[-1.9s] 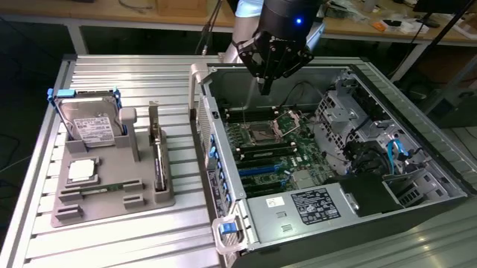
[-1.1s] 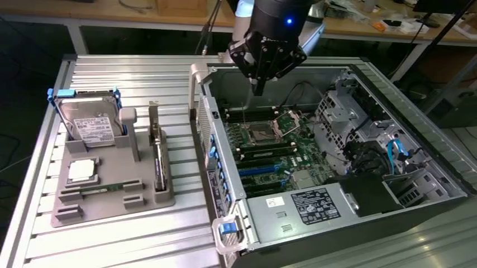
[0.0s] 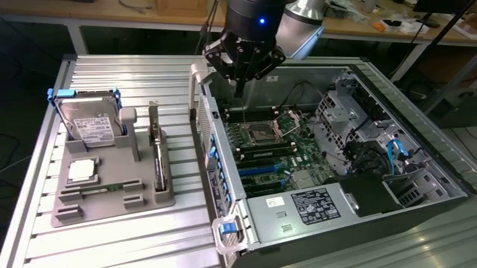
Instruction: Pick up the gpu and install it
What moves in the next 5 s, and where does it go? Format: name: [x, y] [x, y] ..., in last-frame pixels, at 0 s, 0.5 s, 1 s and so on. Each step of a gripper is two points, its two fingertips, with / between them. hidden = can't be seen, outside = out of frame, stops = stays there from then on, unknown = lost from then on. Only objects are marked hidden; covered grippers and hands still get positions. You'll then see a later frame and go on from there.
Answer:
gripper: [219, 92]/[219, 92] [207, 93]/[207, 93] [194, 95]/[194, 95] [181, 96]/[181, 96] [169, 97]/[168, 97] [165, 98]/[164, 98] [162, 99]/[161, 99] [158, 101]/[157, 101] [149, 102]/[148, 102] [139, 103]/[138, 103] [131, 104]/[131, 104]

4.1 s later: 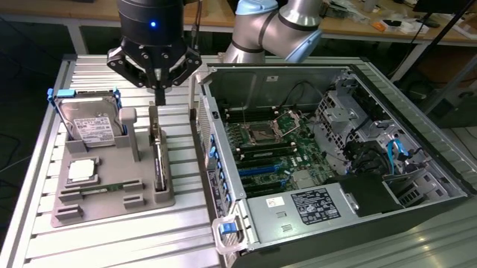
gripper: [147, 102]/[146, 102] [136, 103]/[136, 103] [131, 104]/[131, 104] [131, 104]/[131, 104] [131, 104]/[131, 104] [134, 103]/[129, 104] [140, 103]/[122, 104] [147, 101]/[114, 104] [151, 99]/[109, 103] [151, 101]/[110, 105] [152, 106]/[111, 110]

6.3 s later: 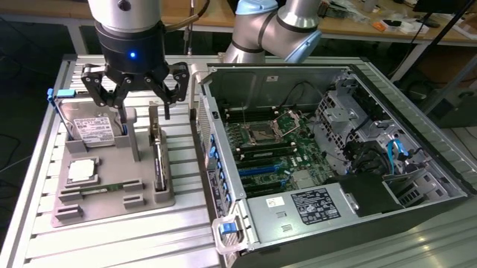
gripper: [153, 118]/[113, 122] [153, 122]/[114, 126] [154, 126]/[116, 130] [154, 129]/[116, 134] [154, 133]/[117, 138] [155, 136]/[118, 141] [155, 140]/[119, 144] [156, 143]/[120, 148] [156, 146]/[121, 151] [156, 150]/[122, 156] [157, 153]/[123, 159]

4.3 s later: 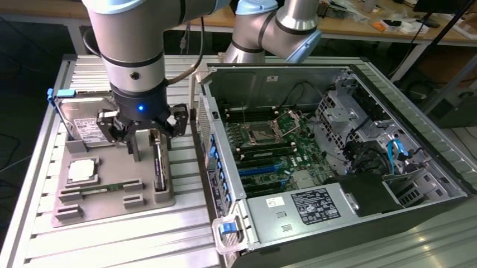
gripper: [156, 148]/[121, 153] [157, 153]/[122, 158] [157, 154]/[123, 159] [159, 155]/[125, 160] [161, 155]/[128, 160] [162, 155]/[128, 161] [161, 155]/[128, 161] [158, 157]/[133, 161] [154, 158]/[137, 161] [150, 159]/[141, 160] [150, 159]/[141, 160]

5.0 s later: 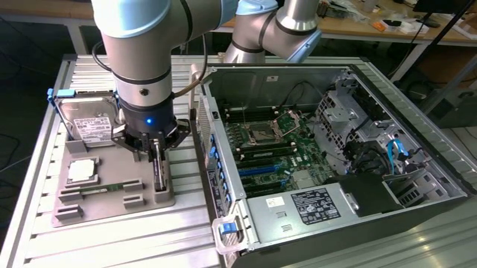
graphics card: [157, 156] [157, 155] [156, 153] [156, 149] [155, 146] [154, 141] [154, 135] [153, 129] [152, 124] [151, 117] [151, 108]
gripper: [150, 159]/[141, 160] [150, 158]/[141, 160] [149, 154]/[140, 156] [149, 150]/[140, 151] [149, 146]/[139, 147] [148, 140]/[138, 141] [147, 133]/[137, 134] [146, 124]/[135, 126] [144, 116]/[133, 117] [143, 108]/[132, 109] [142, 98]/[130, 99]

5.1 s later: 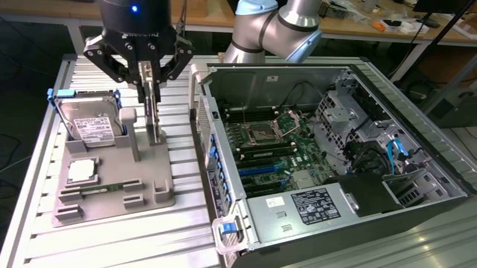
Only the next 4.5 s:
graphics card: [151, 106] [150, 101] [151, 96] [156, 95] [163, 94] [170, 92] [176, 91] [185, 90] [193, 90] [198, 89]
gripper: [142, 96]/[130, 97] [141, 91]/[129, 92] [141, 89]/[129, 90] [147, 88]/[135, 89] [156, 88]/[144, 89] [159, 85]/[147, 86] [167, 84]/[156, 85] [176, 84]/[164, 84] [184, 83]/[173, 84] [190, 83]/[179, 83]

